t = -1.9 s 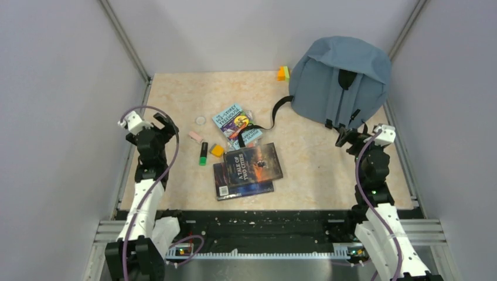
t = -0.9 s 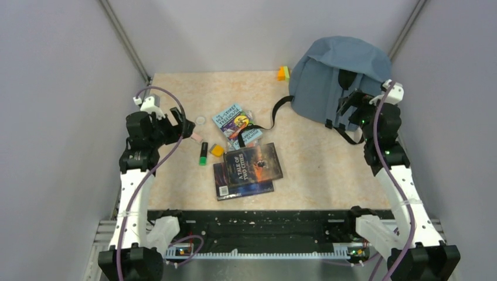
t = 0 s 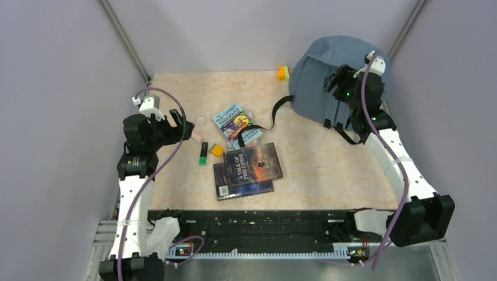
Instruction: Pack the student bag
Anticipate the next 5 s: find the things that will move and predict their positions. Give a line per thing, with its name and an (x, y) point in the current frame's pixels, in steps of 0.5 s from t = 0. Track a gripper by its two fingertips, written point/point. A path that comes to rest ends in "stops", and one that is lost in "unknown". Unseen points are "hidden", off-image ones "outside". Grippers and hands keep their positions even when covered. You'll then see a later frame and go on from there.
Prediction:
blue-grey backpack: (340, 82) (335, 85) (321, 96) (303, 106) (299, 107) (293, 155) (294, 136) (285, 127) (262, 128) (251, 117) (252, 119)
robot's left gripper: (174, 128)/(193, 124) (174, 128)/(193, 124) (179, 129)/(197, 126) (204, 131)/(220, 136) (220, 120)/(232, 131) (222, 101)/(234, 121) (246, 115)/(254, 135) (248, 121)/(248, 121) (226, 121)/(226, 121) (228, 115)/(228, 115) (237, 119)/(237, 119)
robot's right gripper: (327, 78)/(344, 85) (333, 78)/(345, 82) (322, 66)/(322, 66) (294, 77)/(294, 76) (295, 86)/(295, 85) (299, 103)/(299, 102) (288, 102)/(288, 101) (283, 98)/(283, 97) (291, 86)/(309, 74) (263, 101)/(282, 97) (235, 108)/(257, 104)

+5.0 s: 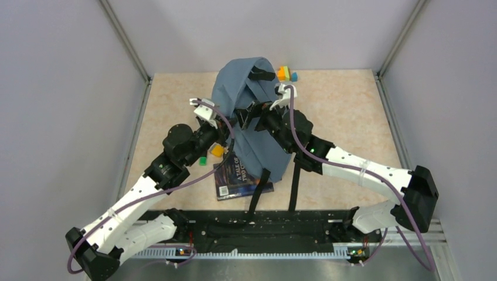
blue-grey backpack: (252, 119) (253, 118) (257, 118) (260, 119) (263, 117) (268, 118) (272, 124) stops
robot's left gripper: (237, 119)/(237, 119) (238, 119)/(238, 119) (246, 124)/(246, 124) (250, 126)/(250, 126) (247, 125)/(254, 131) (239, 121)/(255, 141) (254, 135)/(265, 155) (261, 143)/(267, 160) (265, 147)/(269, 160) stops
robot's right gripper: (235, 108)/(257, 104) (233, 103)/(256, 99) (237, 96)/(261, 94) (232, 97)/(256, 95) (245, 95)/(246, 95) (272, 78)/(273, 78) (284, 83)/(285, 82) (281, 89)/(282, 89) (279, 90)/(280, 90) (281, 88)/(281, 88) (282, 86)/(283, 86)

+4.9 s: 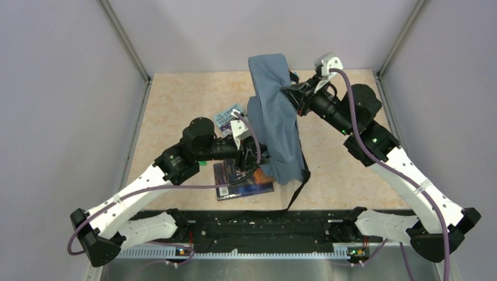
blue-grey backpack: (276, 122) (274, 123) (274, 130) (278, 128) (282, 126) (285, 123) (285, 119) (283, 111) (281, 109) (278, 109) (276, 113)
robot's left gripper: (266, 150)/(269, 161) (269, 154)/(269, 154) (269, 153)/(269, 153) (265, 137)/(265, 137) (277, 131)/(277, 131) (282, 123)/(282, 123) (279, 120)/(279, 120) (275, 120)/(275, 120) (274, 119)/(274, 119) (267, 116)/(267, 116) (239, 91)/(239, 91)
robot's right gripper: (282, 86)/(283, 86) (280, 88)/(280, 88) (274, 104)/(275, 104) (272, 115)/(278, 107) (308, 111)/(333, 99) (289, 131)/(305, 112) (259, 143)/(276, 128) (274, 132)/(290, 124) (286, 125)/(295, 122) (288, 126)/(288, 126) (296, 126)/(296, 126)

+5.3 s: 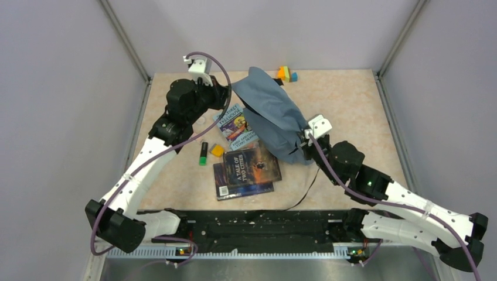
blue-grey backpack: (274, 116) (275, 116) (276, 119) (276, 120) (277, 120) (279, 121) (280, 122) (283, 123) (287, 127) (290, 130) (291, 130)
robot's left gripper: (228, 89)/(228, 89) (235, 94)/(235, 94) (240, 95)/(240, 95) (240, 95)/(240, 95) (240, 95)/(240, 95) (239, 96)/(239, 96) (238, 99)/(238, 99) (244, 108)/(244, 108) (247, 114)/(247, 114) (206, 90)/(225, 89) (233, 108)/(248, 117)
robot's right gripper: (299, 130)/(299, 129) (283, 145)/(304, 128) (282, 114)/(307, 94) (245, 114)/(266, 93) (258, 104)/(266, 97) (272, 108)/(272, 107) (279, 110)/(280, 109) (286, 107)/(287, 106) (286, 108)/(287, 107) (290, 106)/(306, 99) (292, 107)/(294, 105)

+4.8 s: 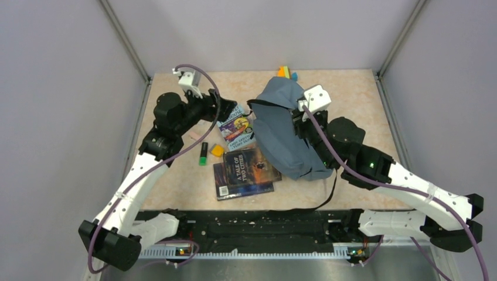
blue-grey backpack: (290, 130) (291, 130) (292, 130) (293, 130) (293, 125) (298, 124) (313, 123) (321, 120) (324, 120) stops
robot's left gripper: (219, 99)/(236, 102) (241, 105)/(256, 122) (251, 97)/(265, 119) (261, 117)/(261, 117) (245, 148)/(245, 148) (246, 158)/(250, 161) (239, 138)/(258, 147) (236, 138)/(255, 139) (228, 139)/(246, 135) (218, 133)/(233, 124) (225, 139)/(236, 130)
robot's right gripper: (291, 107)/(299, 103) (294, 107)/(295, 107) (294, 109)/(294, 109) (295, 106)/(296, 106) (313, 82)/(314, 82) (317, 78)/(318, 78) (341, 57)/(341, 57) (339, 76)/(339, 76) (351, 84)/(352, 84) stops

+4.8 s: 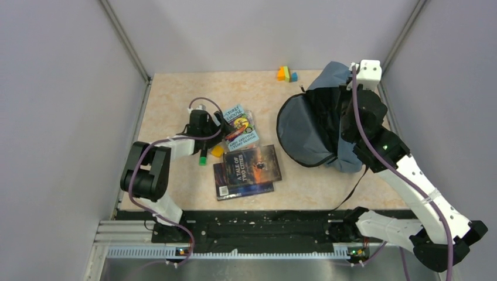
light blue Treehouse paperback book: (239, 128) (241, 127) (235, 111) (242, 119) (282, 120) (292, 120) (300, 120) (306, 125) (319, 118) (316, 121) (328, 116)
robot's left gripper: (222, 140)/(235, 130) (229, 133)/(232, 131) (225, 115)/(226, 114) (231, 123)/(233, 122) (270, 124)/(272, 124) (291, 117)/(292, 116) (293, 124)/(295, 123) (294, 130)/(296, 129) (314, 120)/(316, 118) (305, 128)/(307, 126) (319, 119)/(333, 114)

